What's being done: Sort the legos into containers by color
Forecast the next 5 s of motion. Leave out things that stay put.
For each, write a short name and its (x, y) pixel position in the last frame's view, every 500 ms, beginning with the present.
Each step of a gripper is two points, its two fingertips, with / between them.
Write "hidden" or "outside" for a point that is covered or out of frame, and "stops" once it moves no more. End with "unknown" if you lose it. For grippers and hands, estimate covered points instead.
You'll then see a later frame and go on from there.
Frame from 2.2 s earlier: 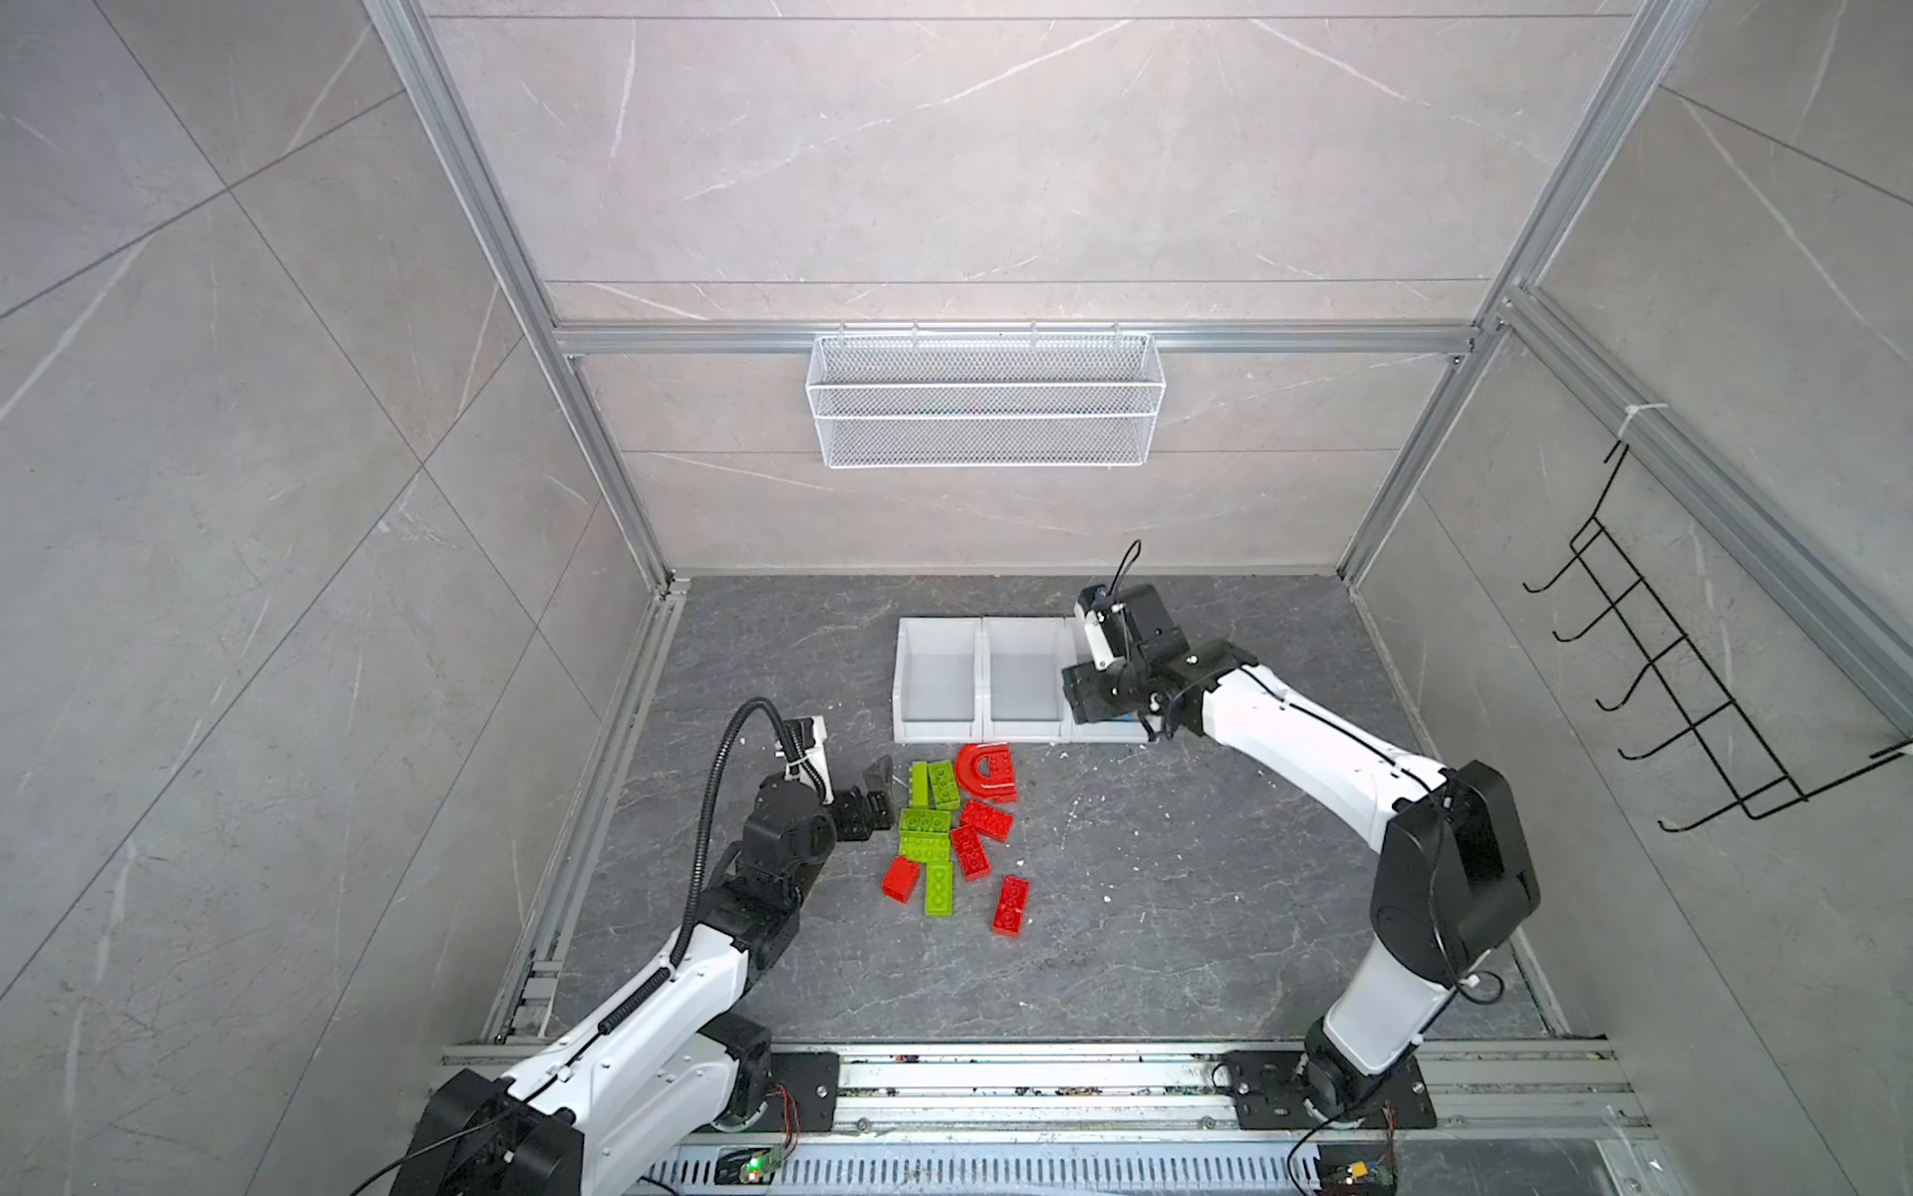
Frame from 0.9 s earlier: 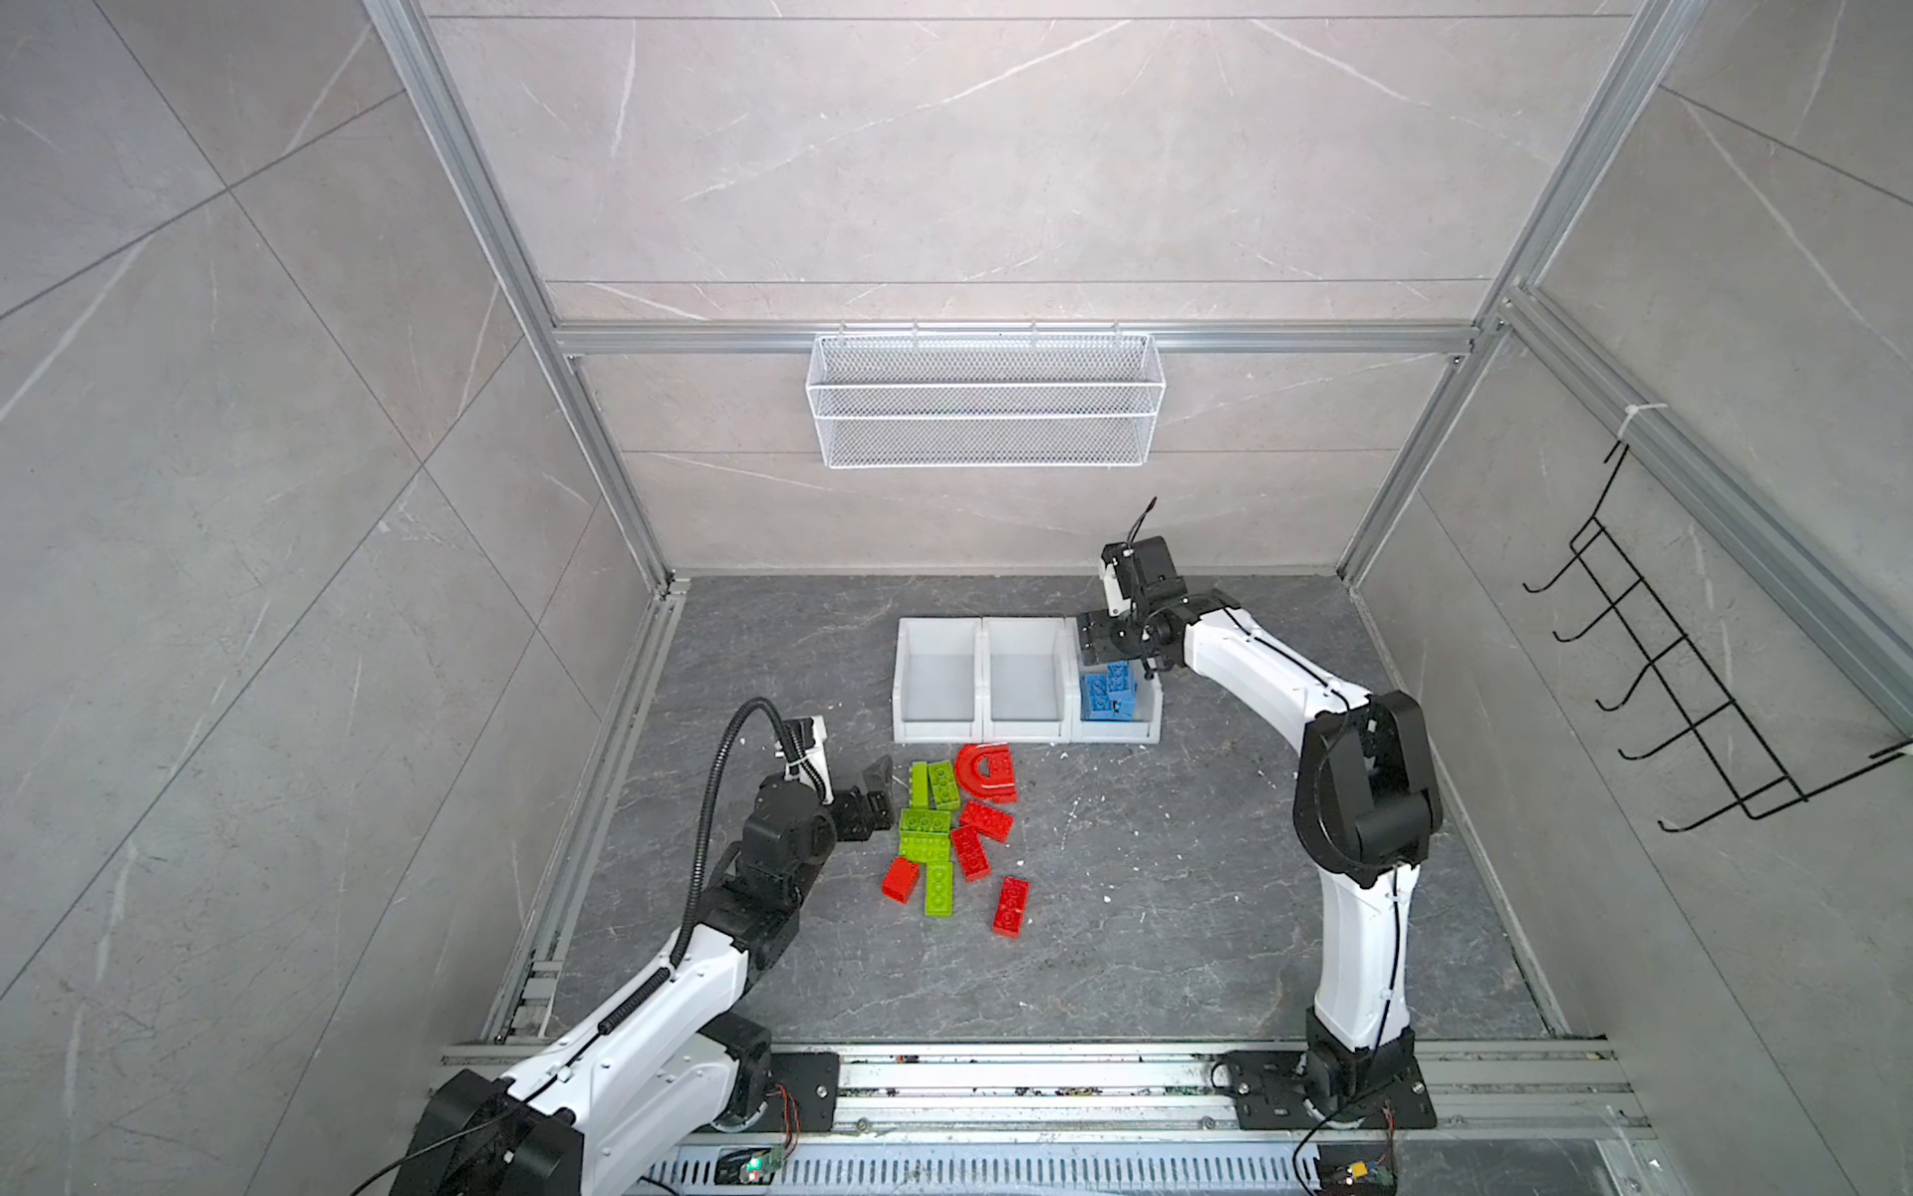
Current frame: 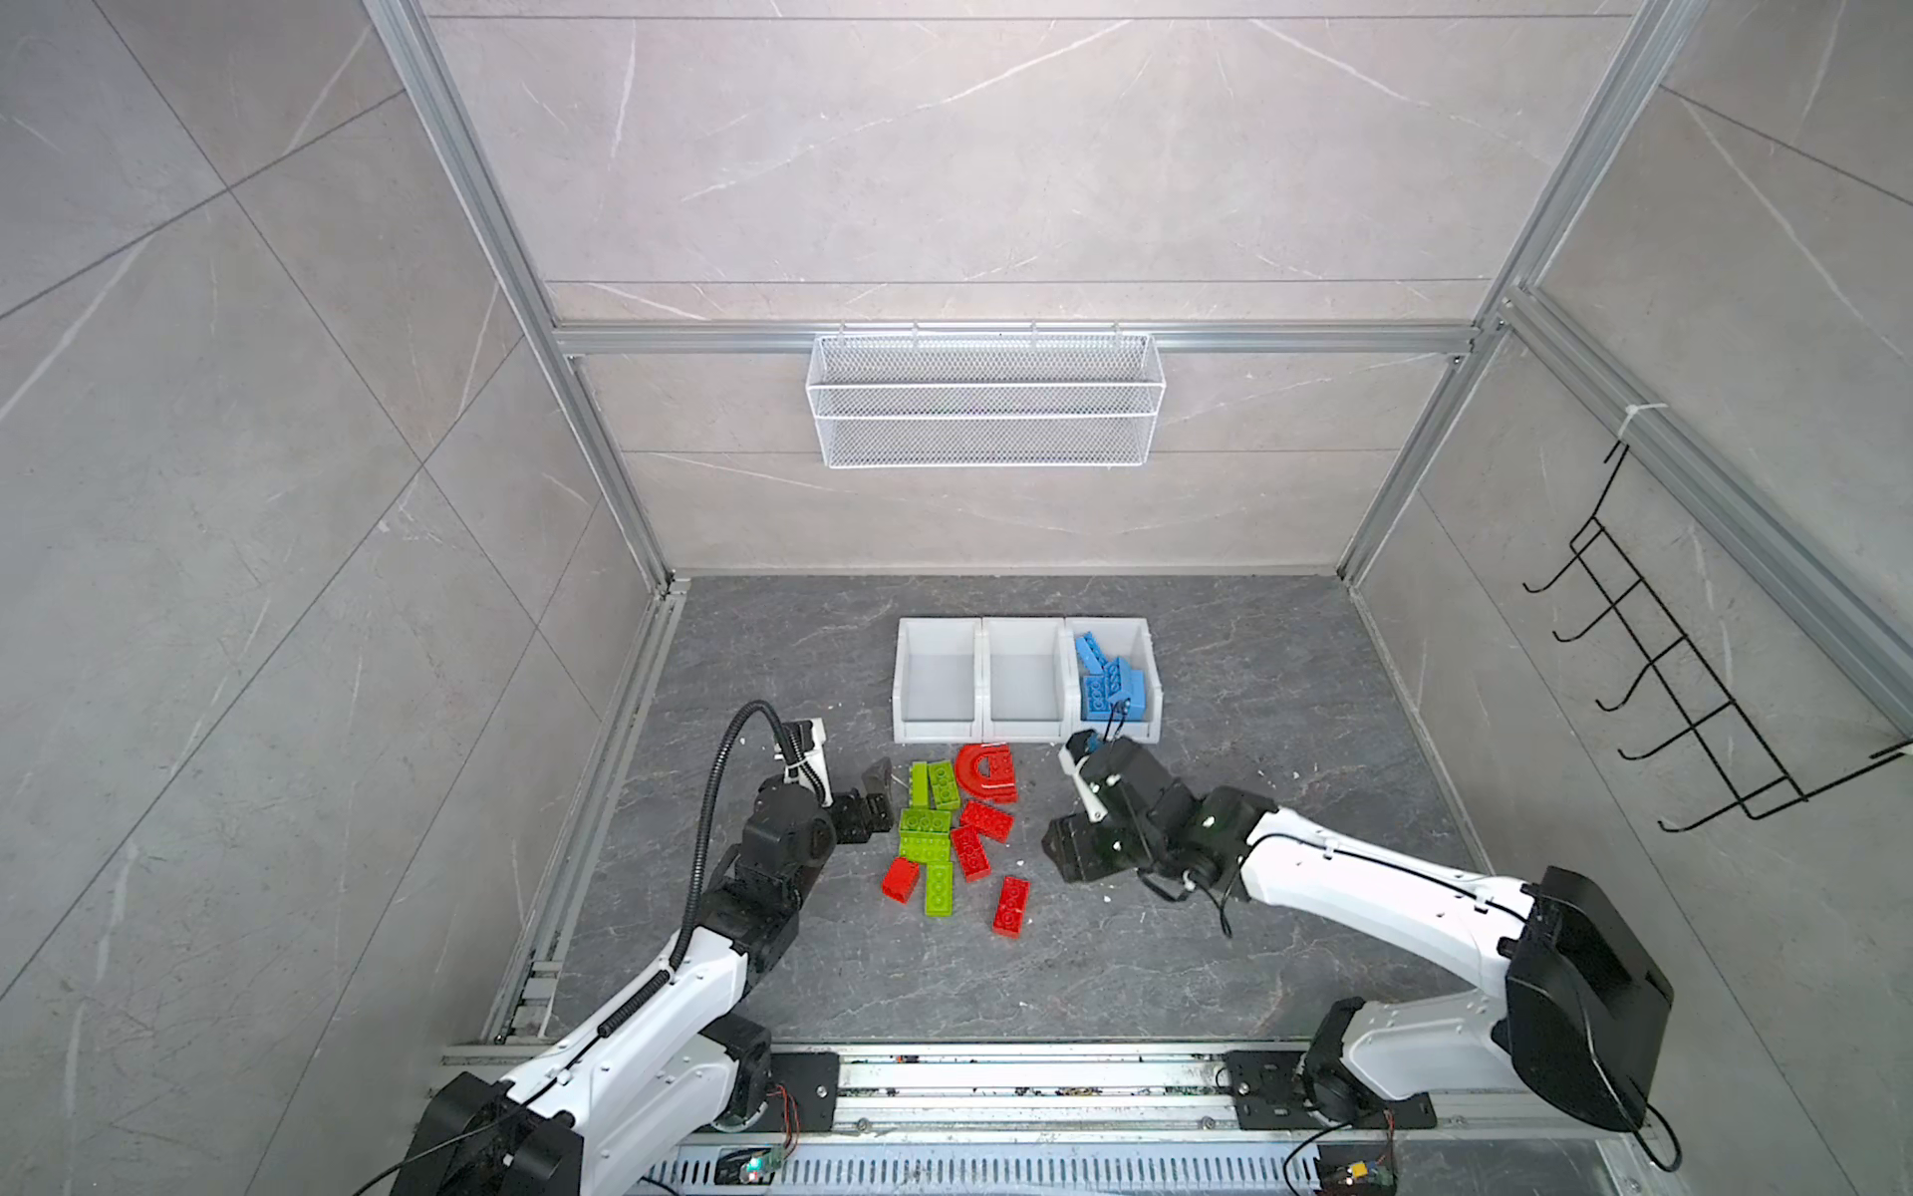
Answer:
red rectangular lego brick: (1010, 903) (1010, 903) hidden hidden hidden (1055, 753) hidden hidden (1016, 697) hidden (1013, 697)
robot's right gripper: (1045, 845)/(1090, 831) (994, 911)/(1042, 893) (983, 908)/(1030, 891) (1007, 906)/(1044, 894) (1020, 889)/(1045, 882) (1048, 758)/(1072, 753) (1023, 675)/(1044, 671) (997, 675)/(1018, 672) (999, 688)/(1034, 682) (982, 793)/(1017, 776) (957, 855)/(988, 834)

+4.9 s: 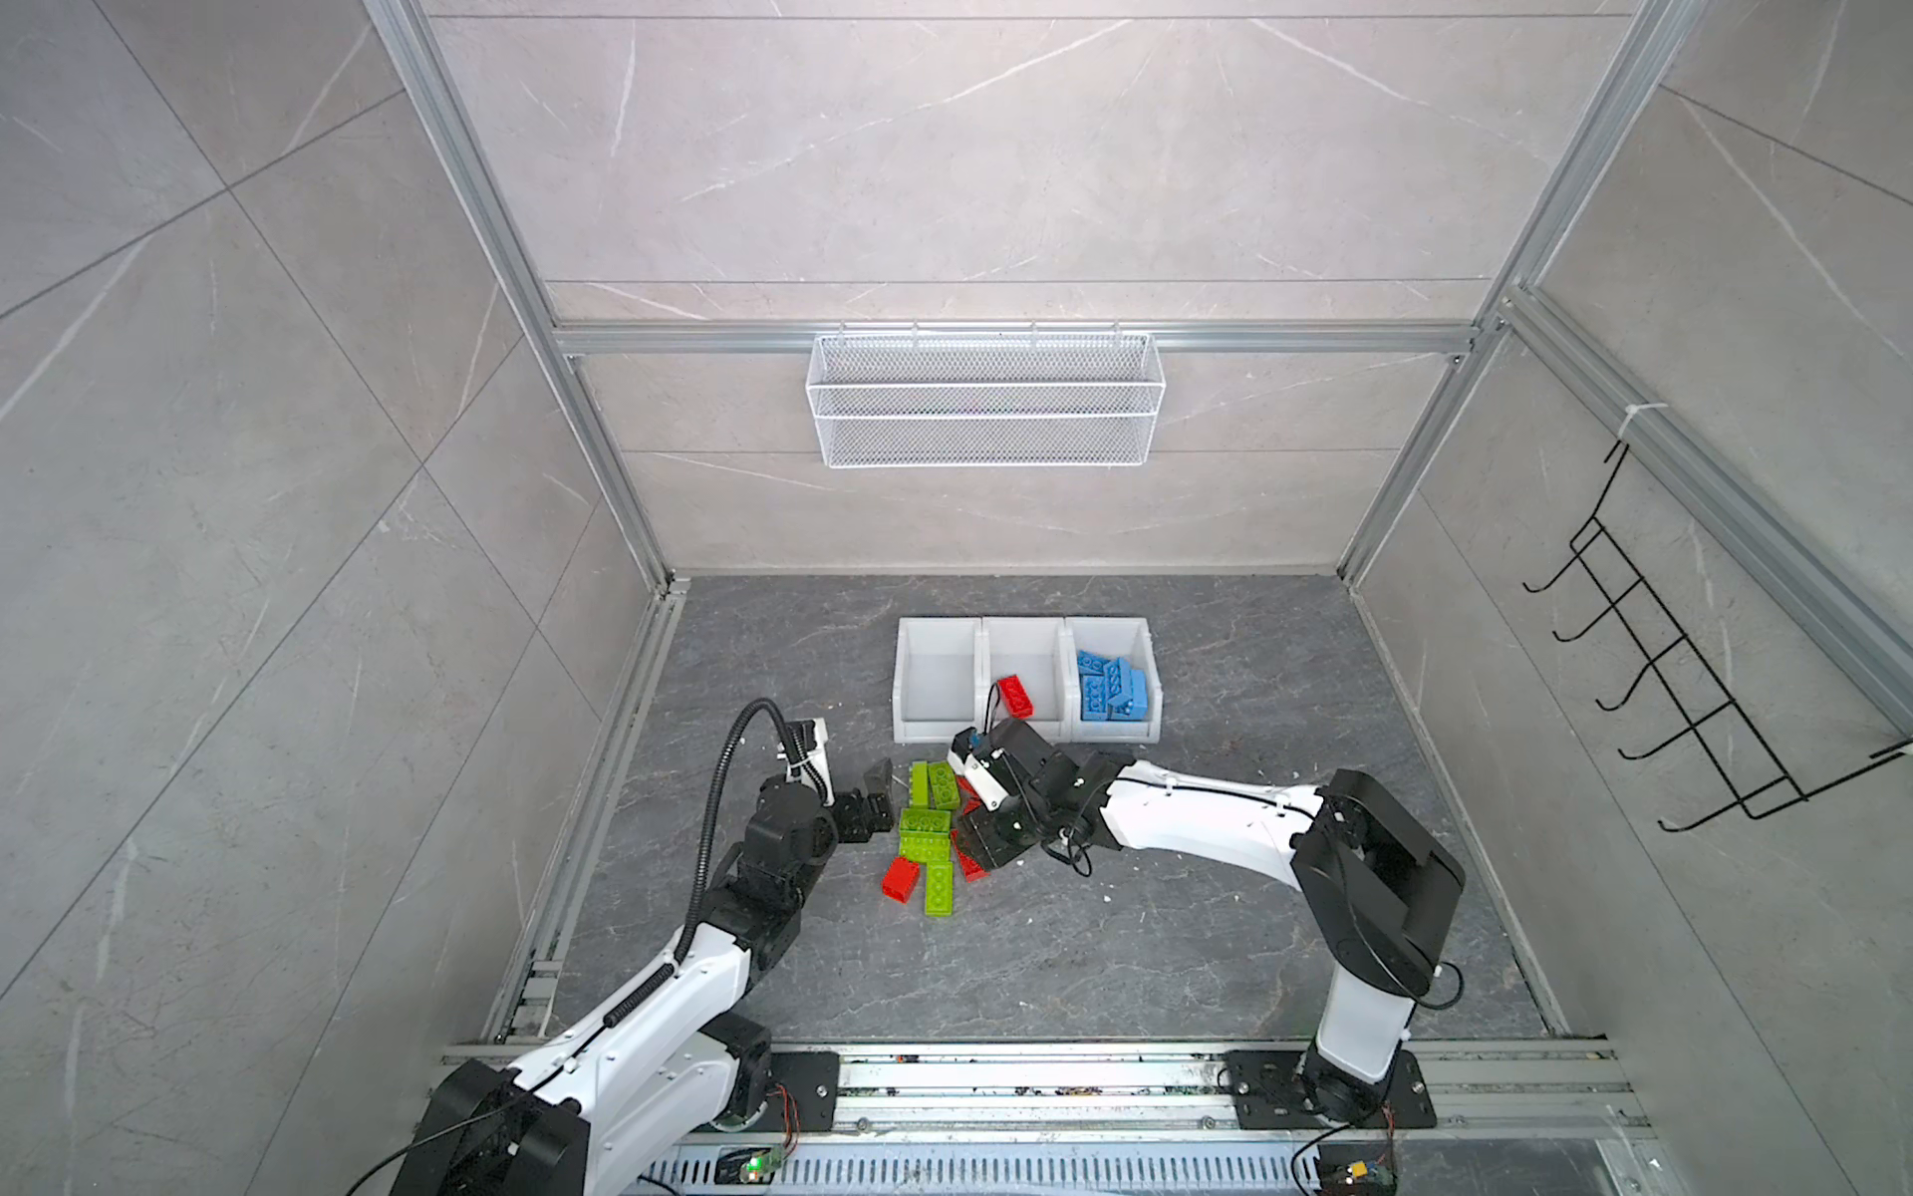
red rectangular lego brick: (968, 852) (968, 852) (968, 852) hidden (1040, 709) (1025, 655) (1028, 675) hidden (1052, 691) stops
robot's right gripper: (959, 846)/(991, 826) (960, 871)/(990, 851) (969, 870)/(994, 853) (980, 855)/(1000, 841) (1028, 730)/(1050, 724) (1017, 671)/(1039, 667) (1022, 688)/(1045, 683) (1015, 702)/(1053, 692) (964, 805)/(998, 786) (955, 817)/(989, 799) (960, 855)/(990, 834)

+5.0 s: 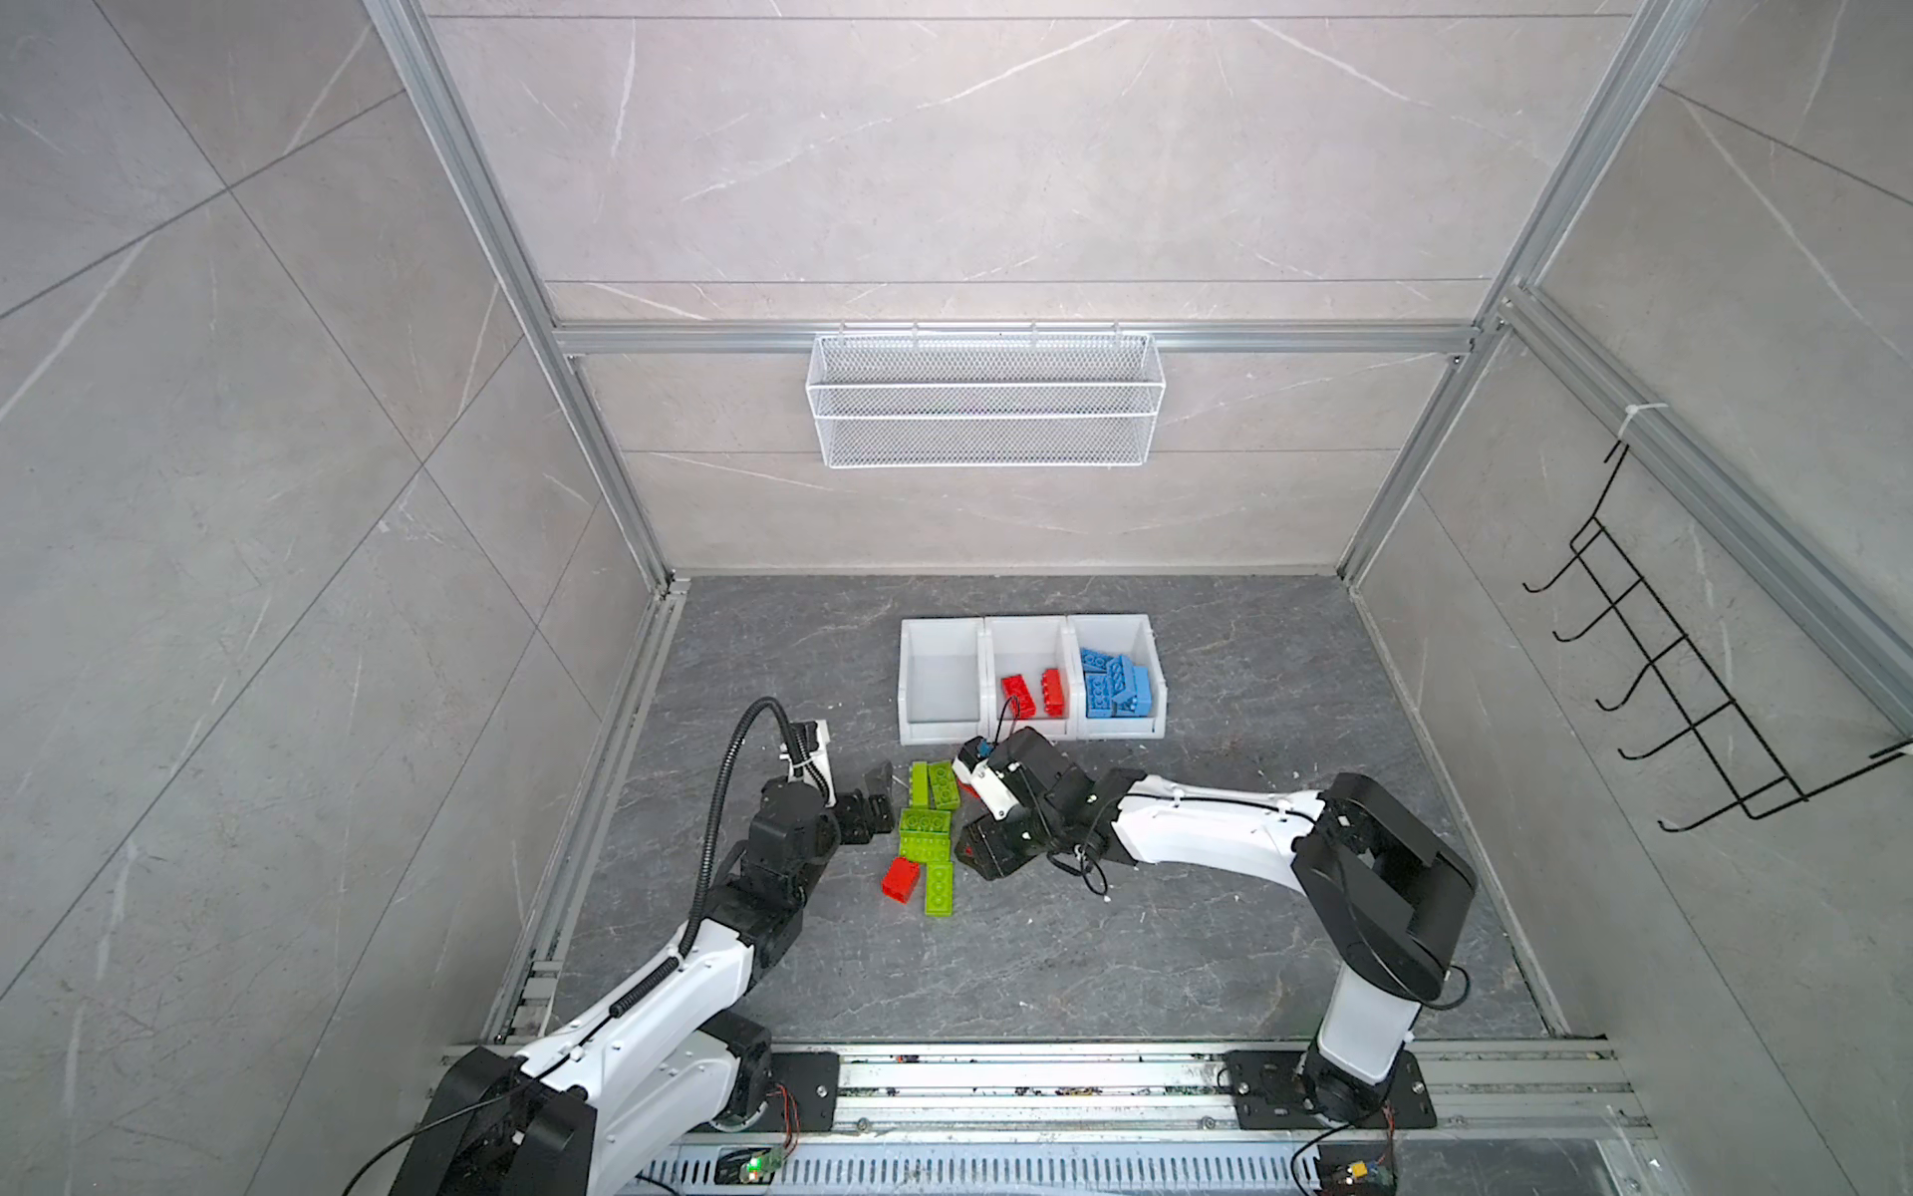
red rectangular lego brick: hidden (983, 849) (985, 851) hidden hidden (1036, 724) (1033, 681) stops
robot's right gripper: (959, 854)/(990, 834) (974, 861)/(1007, 833) (977, 865)/(1007, 836) (977, 859)/(1000, 837) (985, 836)/(1004, 821) (1040, 701)/(1062, 696) (1015, 663)/(1036, 660) (1013, 670)/(1034, 668) (1010, 681)/(1045, 676) (994, 758)/(1033, 749) (982, 768)/(1022, 759)

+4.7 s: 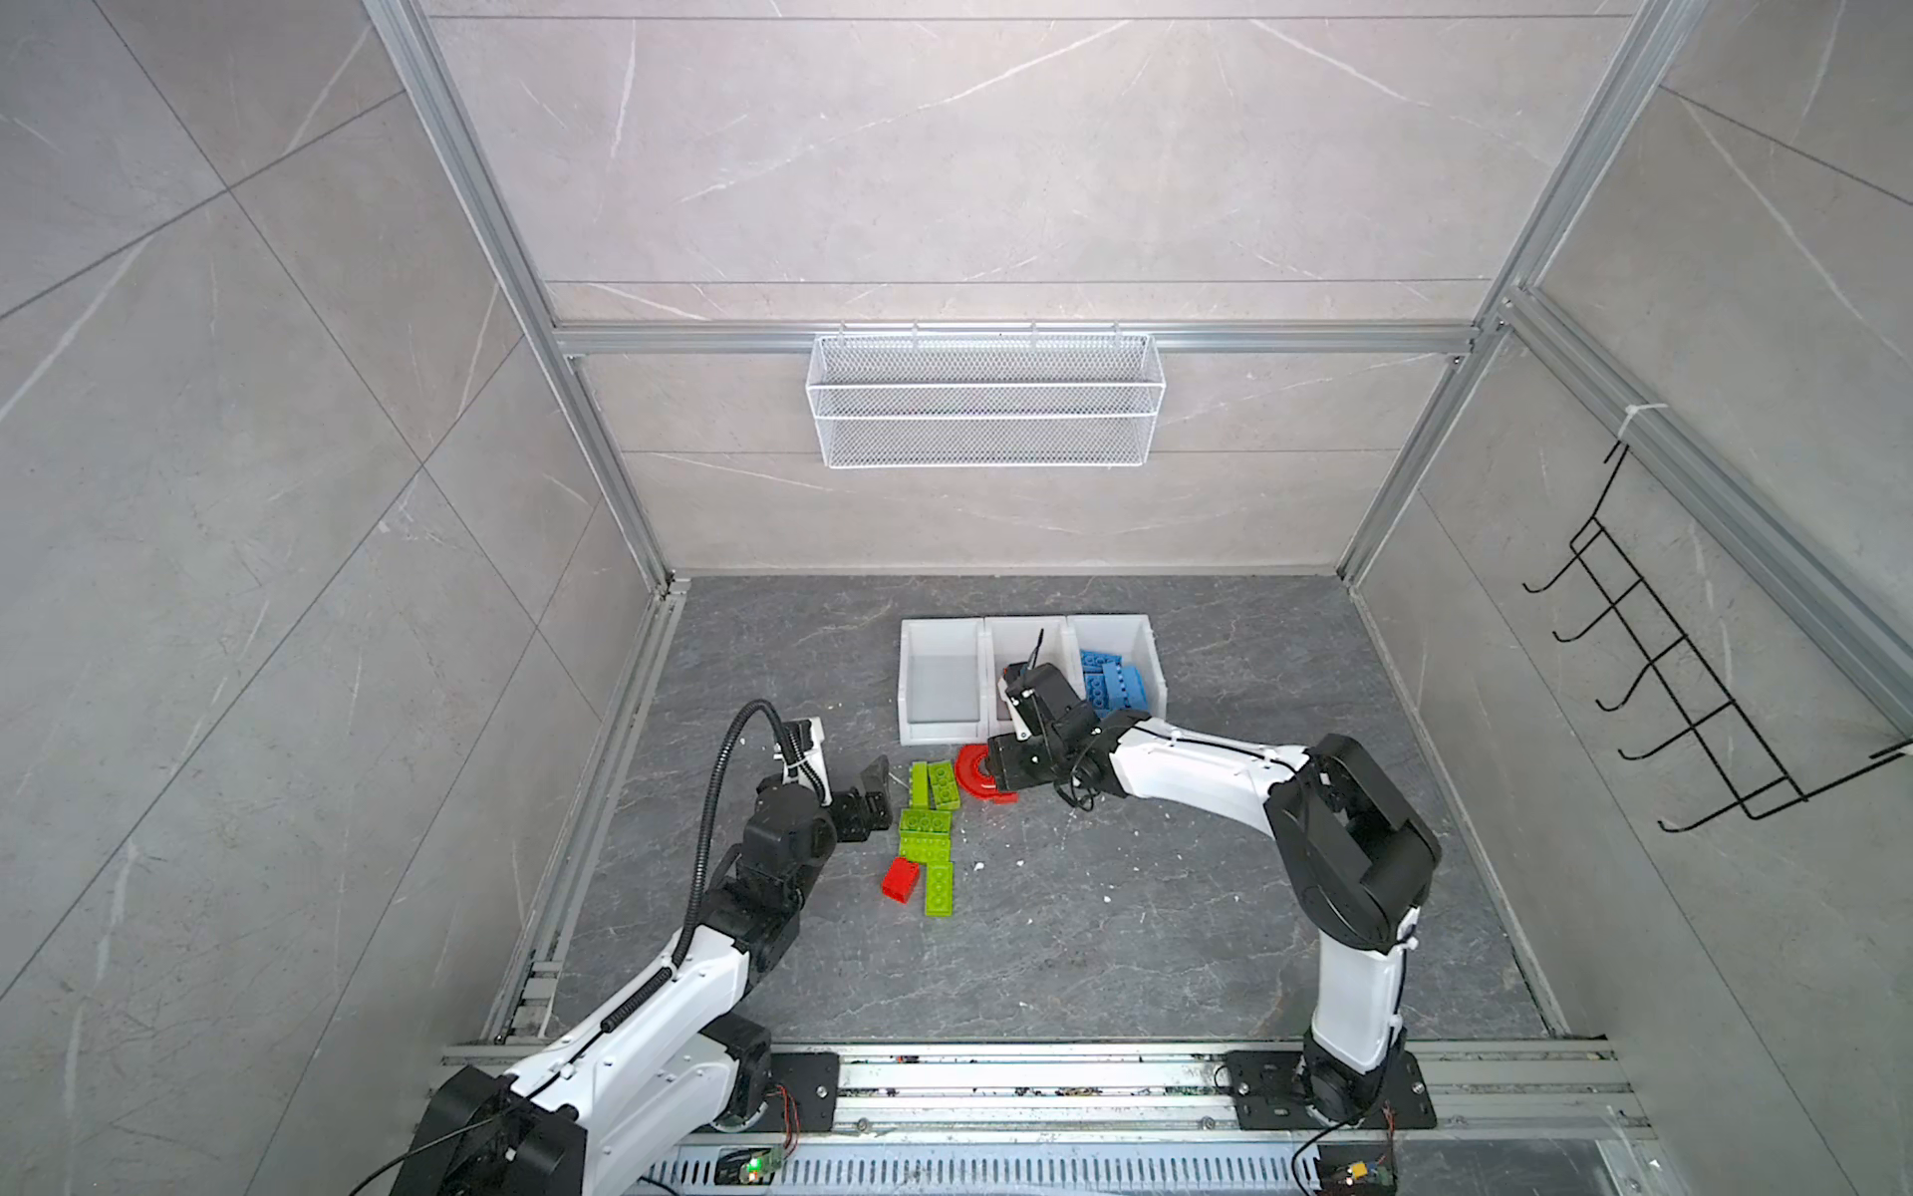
red lego arch: (986, 771) (986, 771) (986, 771) (990, 775) (998, 789) (998, 789) (998, 789) (999, 789) (1001, 787) (1008, 773) (1022, 745)

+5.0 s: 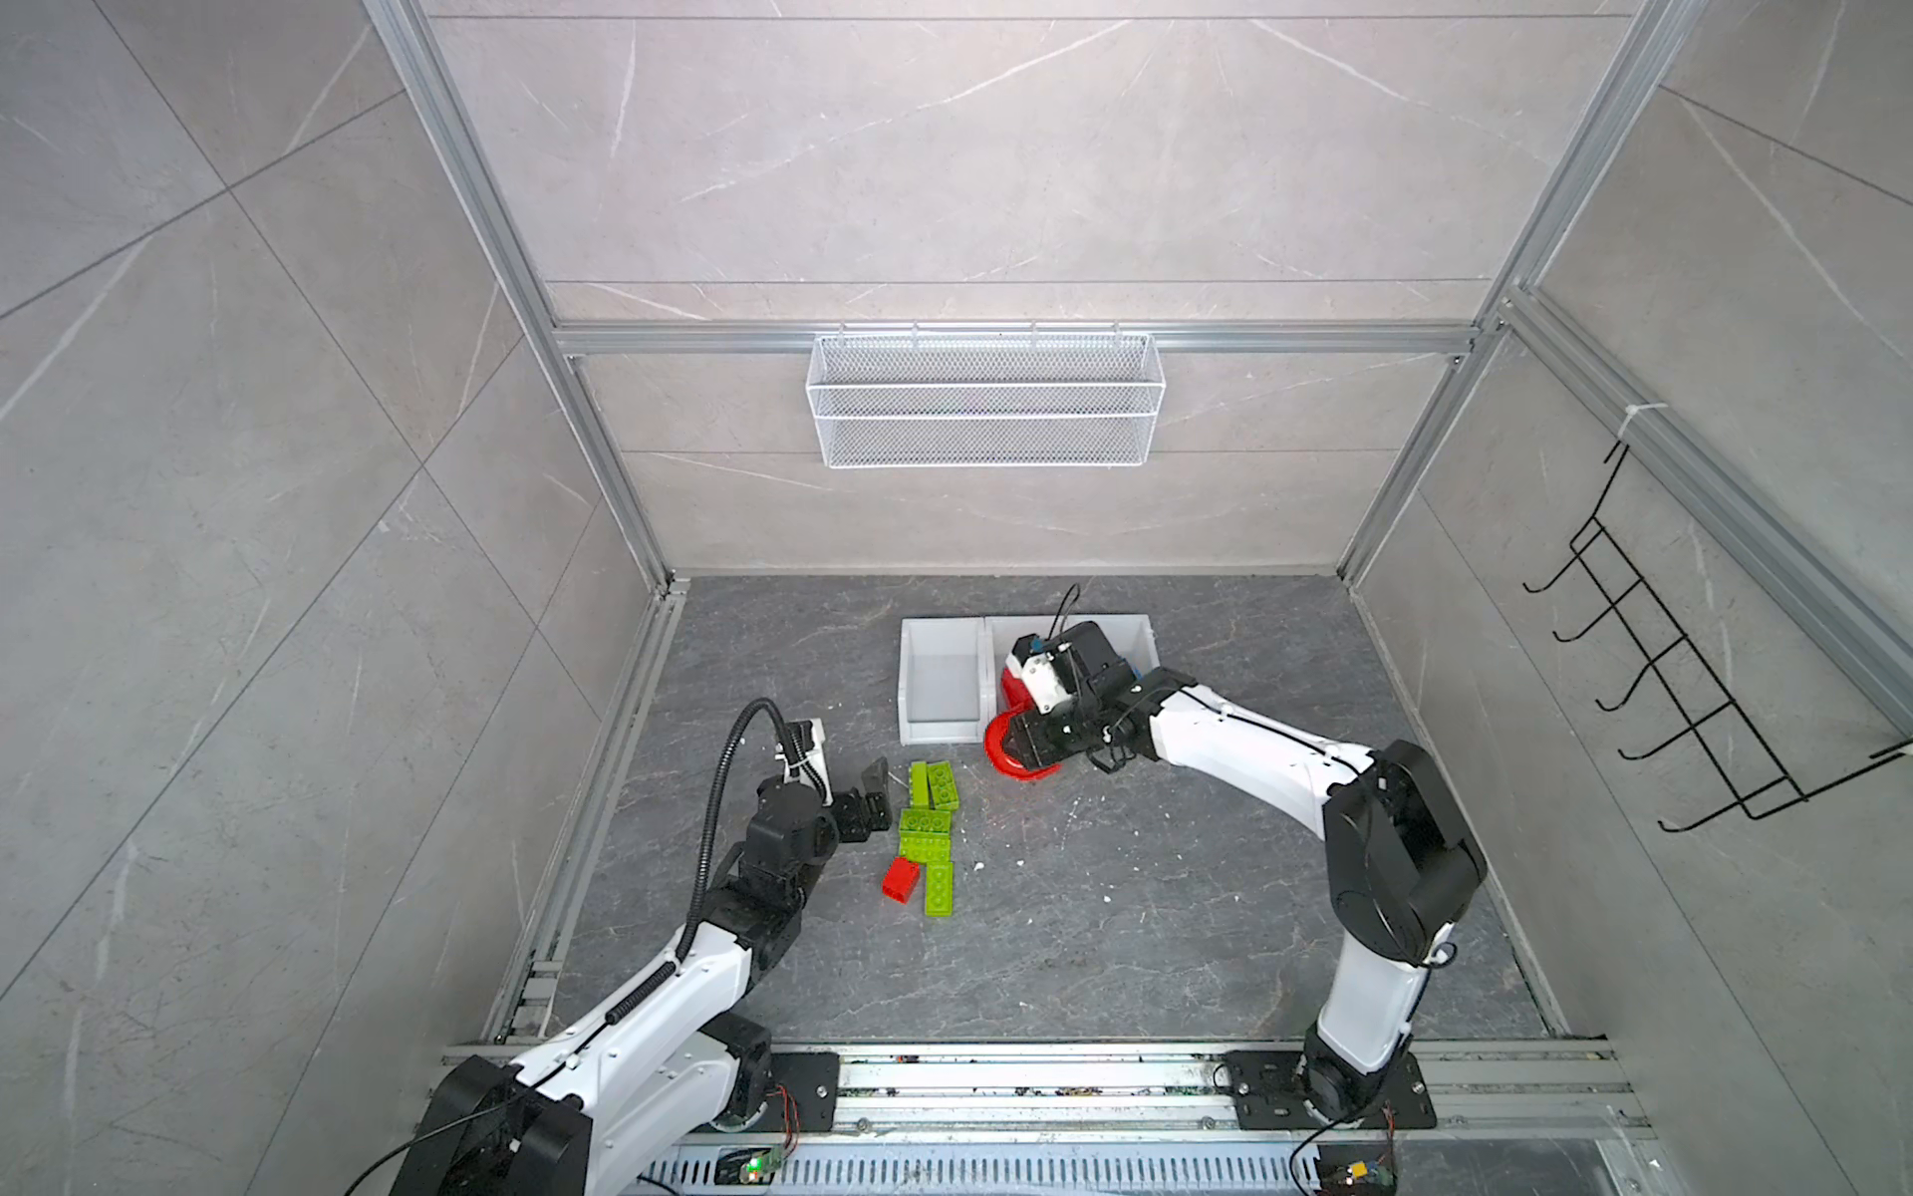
red lego arch: (1022, 745) (1037, 667) (1034, 658) (1032, 673) stops
robot's left gripper: (811, 769)/(884, 763) (808, 767)/(882, 760) (808, 767)/(881, 760) (808, 767)/(881, 760) (803, 766)/(877, 758) (740, 793)/(806, 759) (748, 808)/(808, 768) stops
robot's right gripper: (1006, 746)/(1037, 733) (1024, 665)/(1056, 660) (1022, 653)/(1053, 650) (1021, 659)/(1058, 656) (1020, 690)/(1056, 681) (907, 825)/(936, 790) (885, 832)/(914, 796) (876, 849)/(904, 813) (879, 886)/(904, 844) (890, 899)/(911, 860) (897, 890)/(915, 860)

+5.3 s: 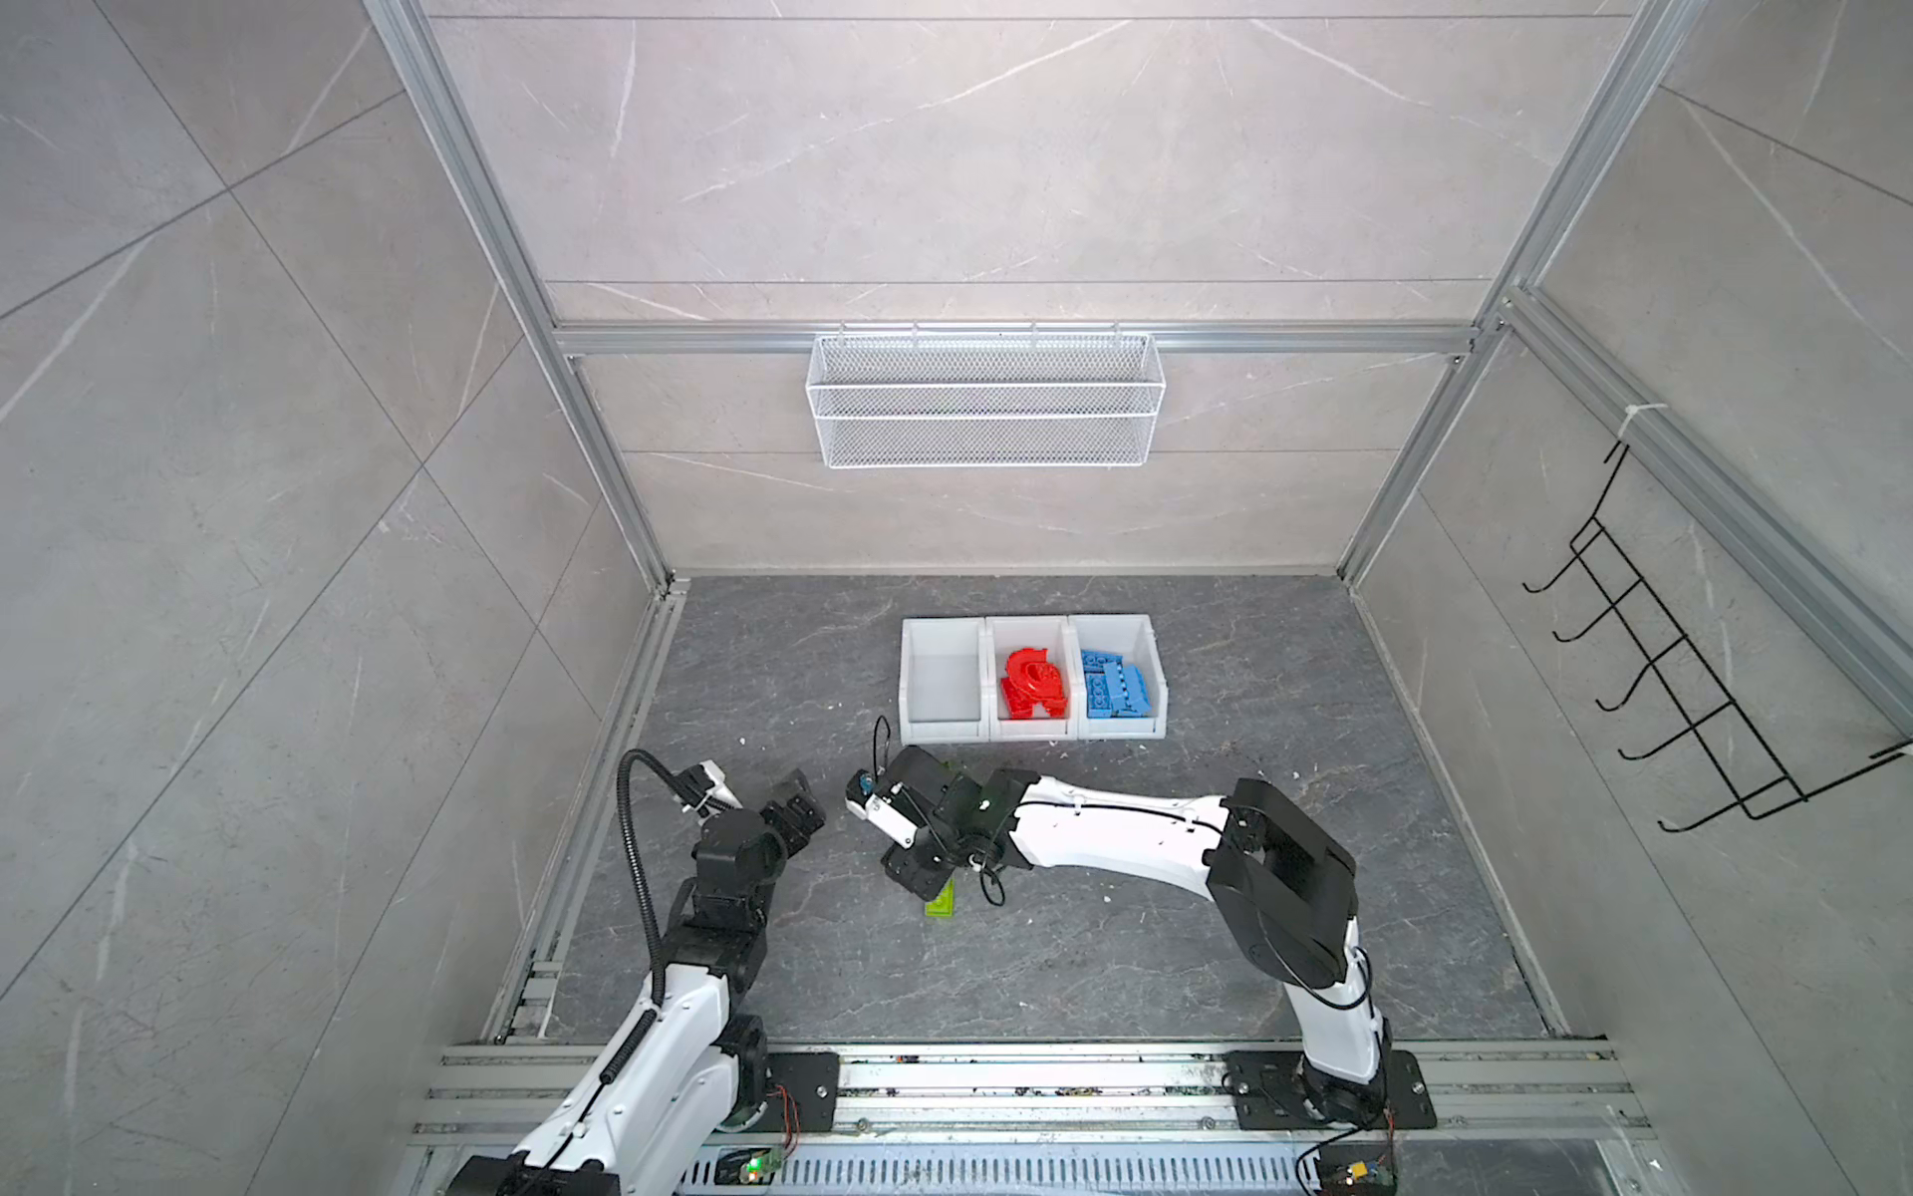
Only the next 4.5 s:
small red lego brick: hidden (918, 786) (1001, 679) (1025, 661) stops
robot's left gripper: (742, 819)/(800, 775) (752, 814)/(809, 773) (771, 809)/(828, 774) (777, 806)/(835, 773) (792, 784)/(852, 756) (889, 817)/(964, 821) (885, 852)/(959, 852) (909, 866)/(970, 868) (916, 883)/(968, 886) (938, 884)/(975, 884)
robot's right gripper: (892, 874)/(912, 845) (911, 795)/(934, 771) (992, 688)/(1018, 675) (1017, 653)/(1043, 646) (1022, 664)/(1063, 652) (1107, 748)/(1148, 736) (1131, 768)/(1173, 757) (1121, 776)/(1162, 766) stops

